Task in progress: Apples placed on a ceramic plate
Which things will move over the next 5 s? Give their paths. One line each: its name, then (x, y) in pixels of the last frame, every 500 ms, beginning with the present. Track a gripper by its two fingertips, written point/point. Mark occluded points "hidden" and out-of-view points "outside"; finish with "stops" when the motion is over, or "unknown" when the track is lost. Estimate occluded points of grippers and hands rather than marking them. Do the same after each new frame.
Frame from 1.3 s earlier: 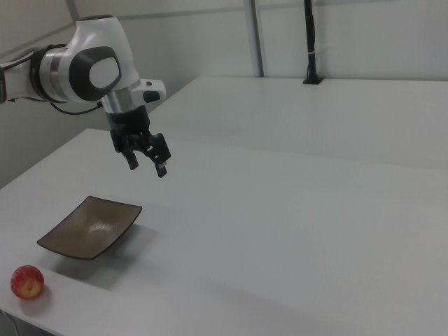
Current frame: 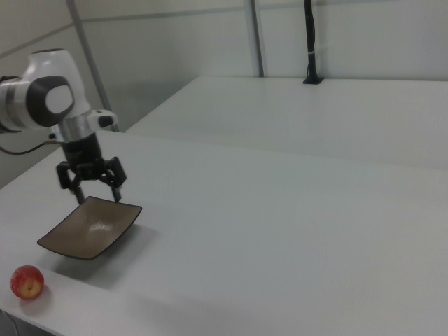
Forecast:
red apple: (27, 282) (27, 282) (27, 282) (27, 282) (27, 282) (27, 282) (25, 283) (25, 284) (31, 263) (41, 230) (59, 222)
gripper: (119, 200)/(86, 202) (69, 223)/(32, 234) (42, 251)/(2, 267) (44, 261)/(5, 277) (35, 269)/outside (36, 271)/outside (36, 273)/outside (33, 277)/(7, 289) (33, 263)/(6, 275) (43, 224)/(19, 233) (77, 210)/(55, 217)

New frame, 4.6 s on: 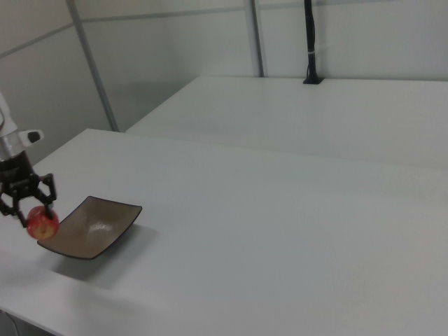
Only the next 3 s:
red apple: (43, 223) (64, 222) (85, 221) (92, 221) (90, 222) stops
gripper: (53, 217)/(29, 225) (81, 212)/(59, 219) (88, 209)/(54, 219) (88, 202)/(55, 211) (116, 189)/(86, 191) (156, 184)/(129, 179) (166, 194)/(141, 186)

